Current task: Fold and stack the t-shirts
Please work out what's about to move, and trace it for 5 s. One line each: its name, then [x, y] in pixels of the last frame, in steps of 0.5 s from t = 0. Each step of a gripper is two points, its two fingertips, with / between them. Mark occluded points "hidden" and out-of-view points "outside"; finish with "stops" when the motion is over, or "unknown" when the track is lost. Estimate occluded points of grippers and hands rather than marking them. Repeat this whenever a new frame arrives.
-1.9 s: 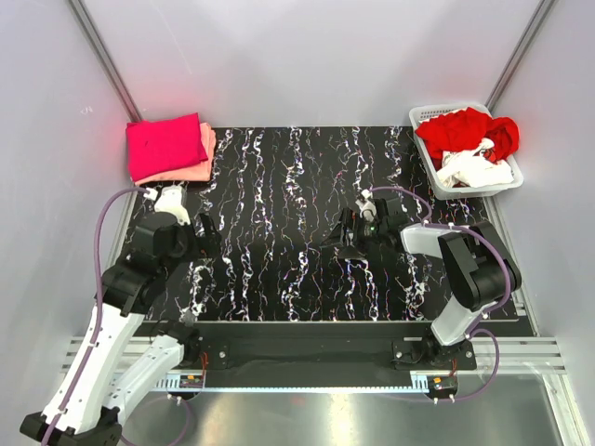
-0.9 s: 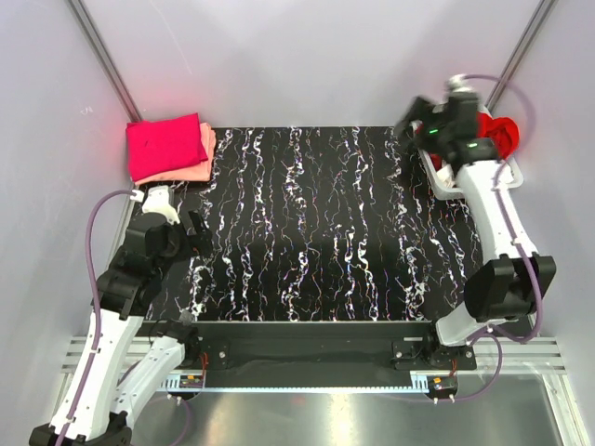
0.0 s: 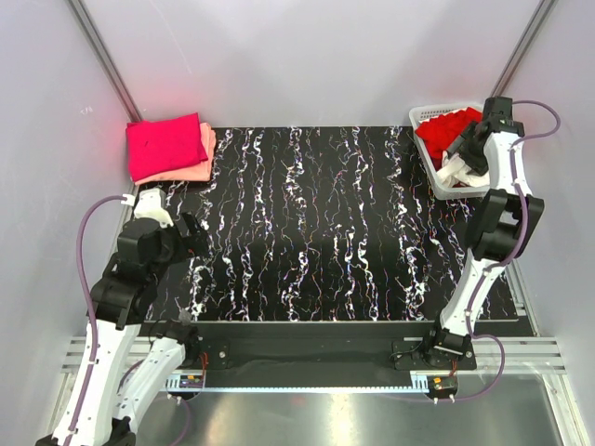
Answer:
white t-shirt with red print: [471, 168] [470, 170] [402, 135] [335, 172] [318, 220] stops
red t-shirt: [467, 135] [467, 136] [443, 150] [431, 159] [434, 160] [435, 161] [437, 161] [442, 150] [477, 157] [488, 159] [488, 159]
robot's left gripper: [170, 238]/[206, 231] [170, 238]/[205, 231] [169, 239]/[204, 231] [168, 239]/[203, 231] [169, 239]/[204, 231] [167, 238]/[202, 230] [167, 238]/[202, 230] [166, 238]/[202, 230] [167, 238]/[202, 230] [197, 239]/[229, 235] [271, 270]/[300, 271]
robot's right gripper: [450, 158]/[469, 172] [458, 165]/[458, 165] [453, 72]/[453, 72] [399, 90]/[416, 106] [401, 168]/[425, 186] [372, 166]/[398, 176] [386, 185]/[389, 185] [404, 133]/[404, 133] [469, 96]/[496, 115] [413, 143]/[440, 158] [358, 206]/[384, 215]

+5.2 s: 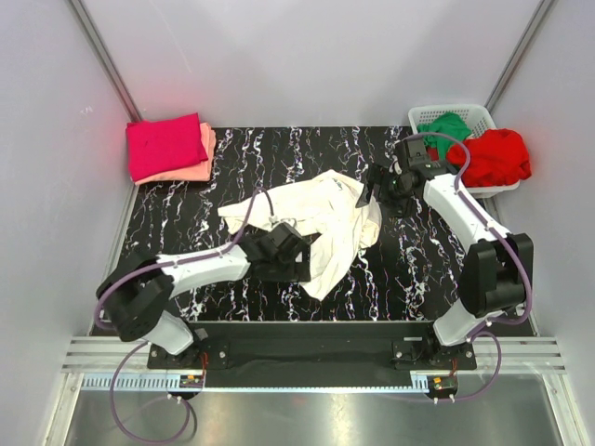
white t-shirt with red print: [319, 221] [312, 223] [280, 233] [273, 242] [273, 242] [273, 242] [275, 240] [283, 230] [294, 227] [304, 231] [306, 233]
robot's left gripper: [281, 278]/[310, 278] [317, 274]/[317, 274] [218, 252]/[241, 243] [220, 285]/[244, 276] [223, 301]/[245, 290] [222, 306]/[245, 293] [236, 298]/[236, 298] [253, 233]/[253, 233] [338, 220]/[339, 220] [394, 240]/[409, 236] [308, 229]/[332, 220]
robot's right gripper: [358, 206]/[384, 216] [358, 214]/[384, 222] [358, 215]/[384, 224] [337, 224]/[362, 231] [322, 234]/[337, 237] [317, 243]/[328, 245] [318, 244]/[326, 245] [356, 218]/[356, 218] [380, 189]/[408, 200] [429, 180]/[459, 199] [391, 235]/[407, 250]

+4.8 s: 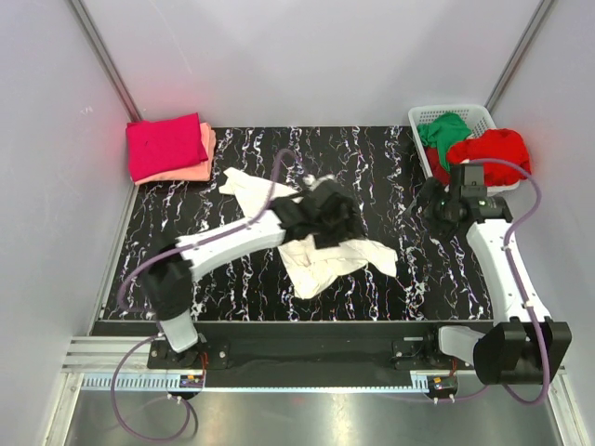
white t-shirt with red print: [306, 233] [306, 233] [306, 233] [306, 233] [338, 202] [355, 212] [356, 222] [356, 224] [356, 224] [355, 223] [350, 203]
robot's left gripper: [339, 243]/[364, 236] [277, 243]/[301, 232] [252, 251]/[274, 239] [241, 252]/[263, 239] [240, 255]/[261, 244] [265, 256]/[286, 251] [316, 264]/[331, 266] [323, 270]/[335, 272] [330, 269]/[339, 270] [330, 270]/[331, 270] [281, 194]/[281, 194]
robot's right gripper: [404, 214]/[426, 231] [386, 250]/[402, 264] [380, 265]/[392, 275] [384, 268]/[384, 268] [397, 123]/[397, 123] [402, 135]/[402, 135] [413, 141]/[413, 141] [416, 148]/[416, 148] [415, 152]/[415, 152] [415, 152]/[415, 152] [441, 139]/[441, 139]

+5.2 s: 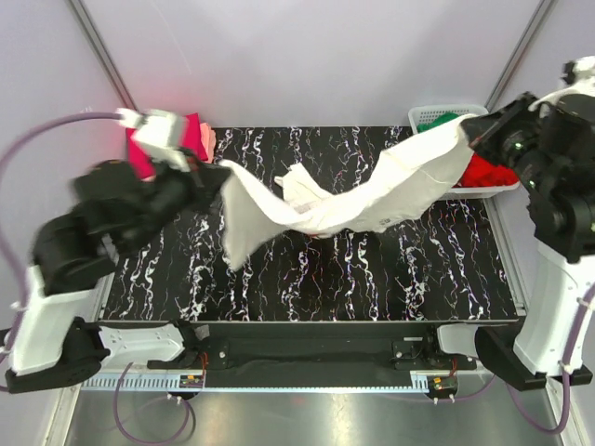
white t-shirt with red print: [349, 192] [339, 204] [326, 224] [300, 231] stops
robot's left gripper: [229, 168]/[230, 169] [68, 155]/[69, 155] [181, 125]/[182, 125] [212, 143]/[226, 141] [194, 179]/[217, 171] [200, 236]/[220, 230] [189, 237]/[212, 232] stops
robot's right gripper: [467, 122]/[467, 122] outside [467, 37]/[467, 37] [363, 125]/[388, 133] [369, 115]/[394, 126] [354, 156]/[368, 163] [353, 158]/[365, 165] [354, 159]/[364, 165] [357, 160]/[357, 160] [307, 115]/[323, 126] [336, 118]/[357, 131]

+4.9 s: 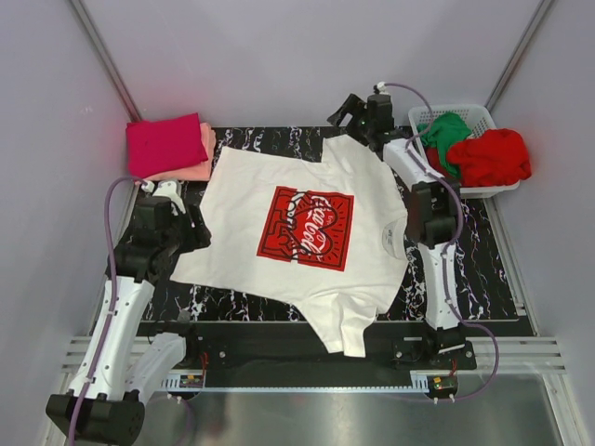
white t-shirt with red print: [302, 232] [302, 232] [310, 230] [318, 227] stops
robot's left gripper: [186, 238]/[209, 233] [209, 245]/[228, 238] [219, 260]/[234, 252] [240, 269]/[253, 261] [225, 264]/[240, 257] [214, 279]/[230, 269] [204, 296]/[218, 284] [203, 303]/[216, 292] [211, 291]/[214, 289] [210, 276]/[210, 276] [194, 271]/[194, 270]
robot's right gripper: [329, 121]/[349, 133] [354, 166]/[381, 176] [355, 187]/[379, 194] [365, 162]/[385, 171] [362, 156]/[384, 166] [373, 174]/[403, 185] [357, 233]/[388, 241] [362, 245]/[393, 254] [364, 250]/[395, 260] [351, 303]/[381, 307] [348, 312]/[371, 314]

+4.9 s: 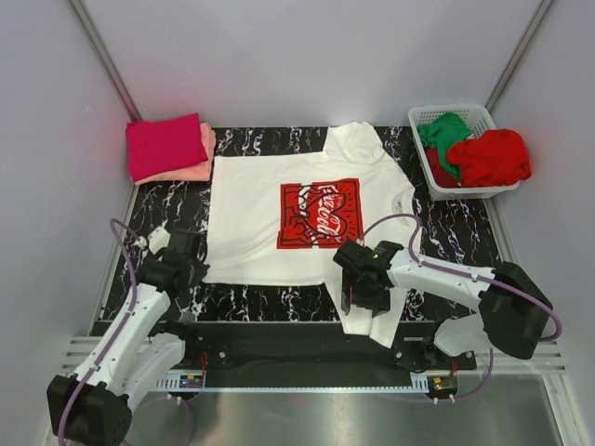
white t-shirt with red print: [316, 223] [313, 224] [311, 224] [311, 224] [312, 218] [312, 209] [313, 201] [313, 196] [313, 195] stops
robot's left gripper: [199, 272]/[199, 272] [194, 269]/[194, 269] [200, 266]/[201, 266] [202, 265]/[202, 265] [201, 268]/[202, 268] [207, 248]/[208, 247] [208, 229]/[208, 229] [205, 221]/[205, 221] [206, 219]/[206, 219] [206, 214]/[206, 214] [190, 213]/[207, 203]
robot's right gripper: [348, 312]/[372, 315] [364, 312]/[385, 316] [364, 328]/[383, 331] [375, 335]/[382, 336] [370, 303]/[370, 303] [380, 240]/[380, 240] [384, 205]/[384, 205] [384, 191]/[384, 191] [387, 186]/[387, 186] [385, 178]/[385, 178] [382, 179]/[411, 184]

